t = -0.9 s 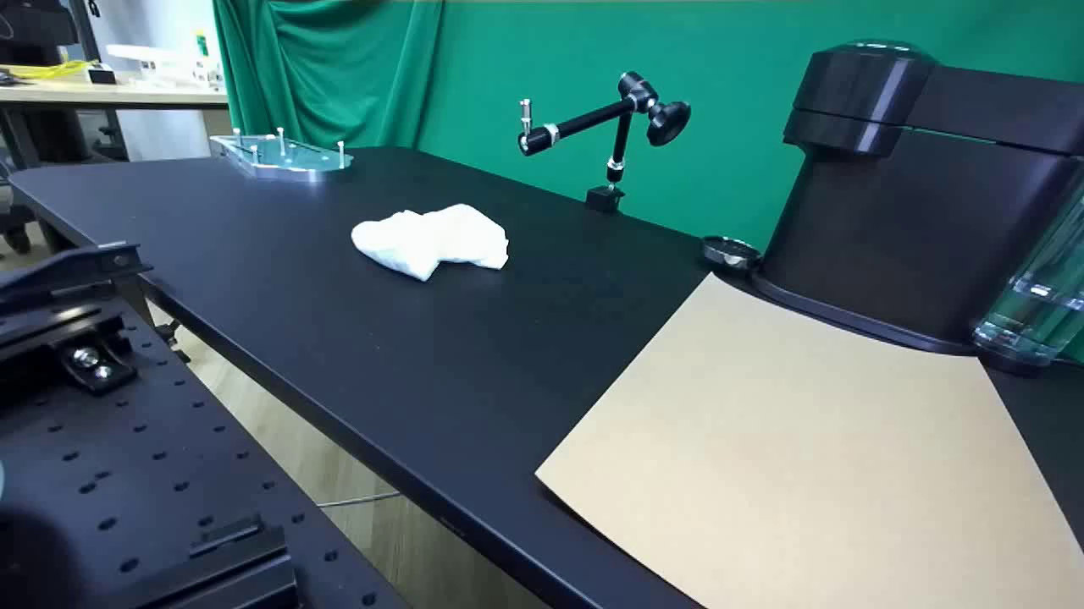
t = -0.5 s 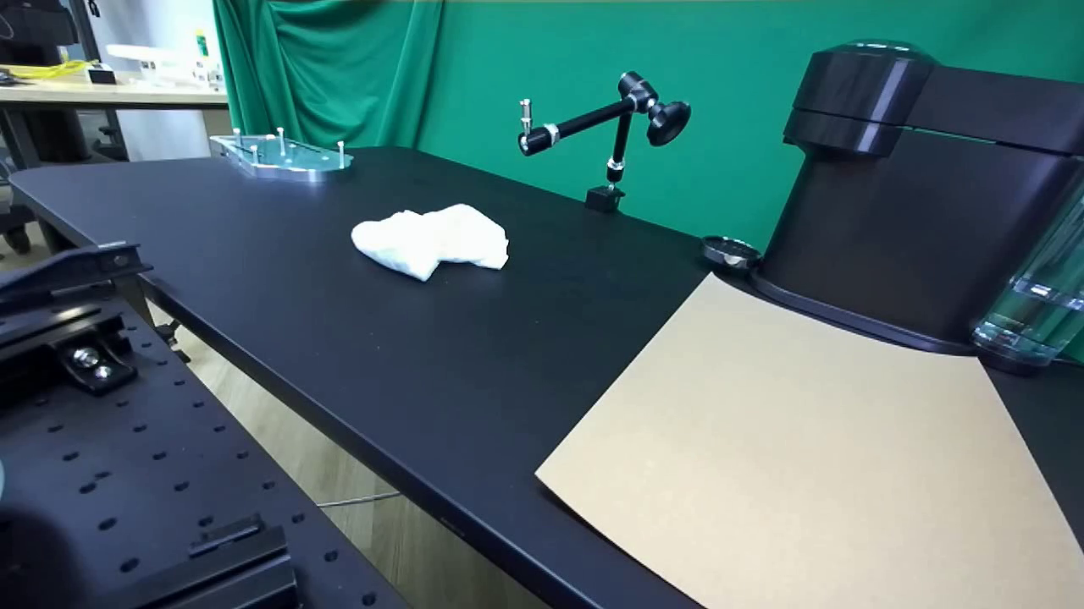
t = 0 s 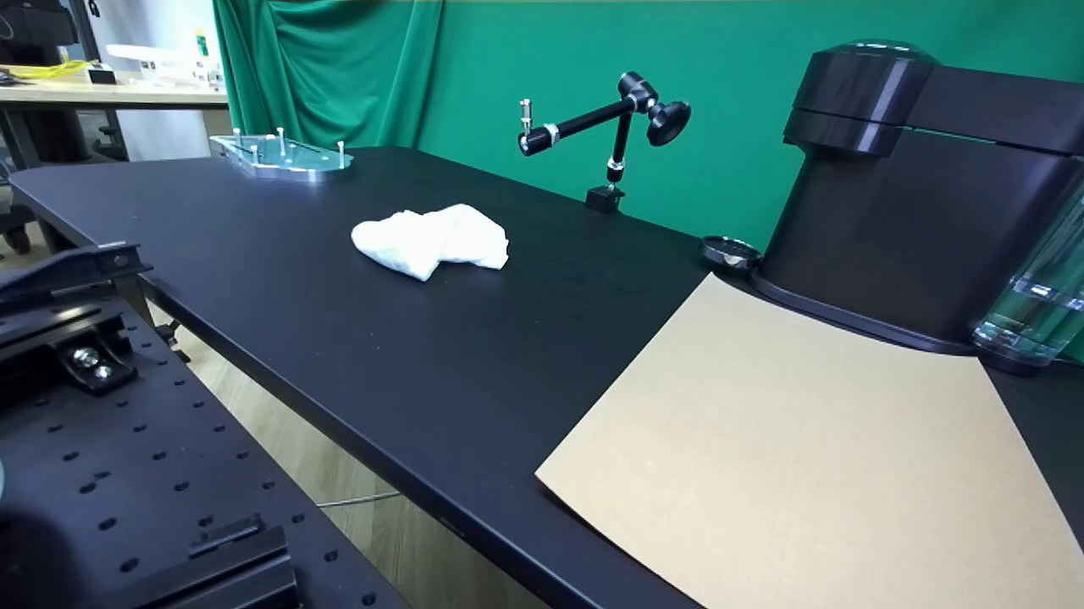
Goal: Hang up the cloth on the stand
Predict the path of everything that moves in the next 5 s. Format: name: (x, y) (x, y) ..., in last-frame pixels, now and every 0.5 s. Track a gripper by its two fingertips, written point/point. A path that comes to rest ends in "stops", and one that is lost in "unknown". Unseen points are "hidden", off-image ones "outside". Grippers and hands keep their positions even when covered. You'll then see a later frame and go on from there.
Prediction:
gripper: outside outside outside/(359, 32) (431, 16)/(360, 45) (461, 77)/(395, 89) (461, 139)/(405, 132) (468, 172)/(415, 163) (471, 196)/(417, 185) (468, 230)/(417, 216) (448, 246)/(424, 239) (435, 245)/(433, 244)

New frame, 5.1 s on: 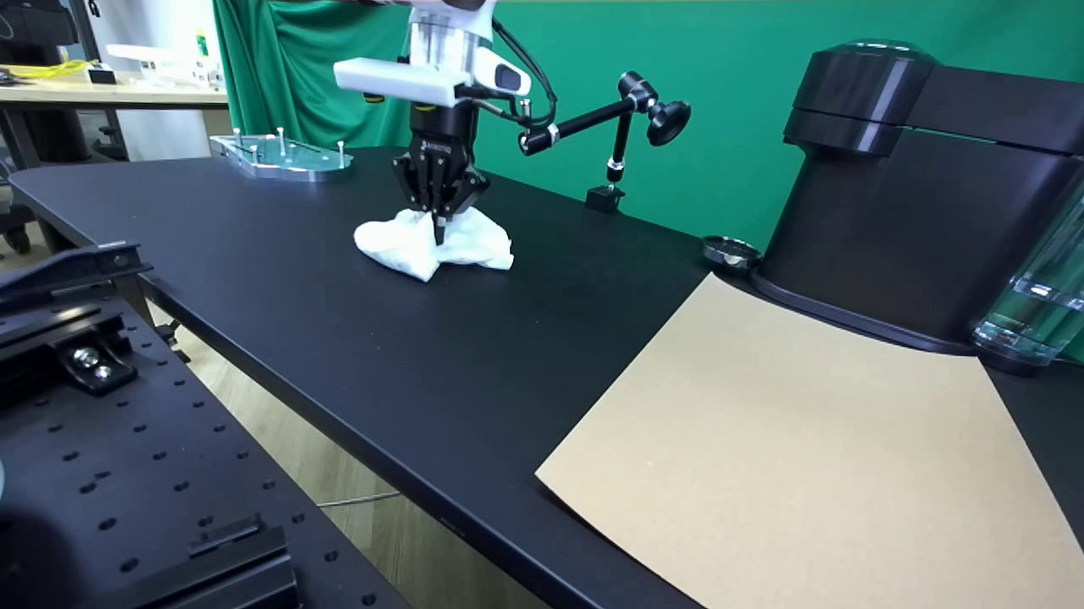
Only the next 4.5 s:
white cloth: (432, 242) (433, 220) (442, 176) (463, 140) (493, 111) (511, 97) (521, 106) (526, 119) (525, 129) (529, 121)
gripper: (434, 244)/(433, 243) (435, 208)/(433, 208) (456, 135)/(454, 135) (487, 70)/(485, 70) (517, 48)/(516, 48) (536, 44)/(534, 43) (553, 65)/(551, 65) (564, 85)/(562, 85) (564, 104)/(563, 104) (567, 94)/(566, 94)

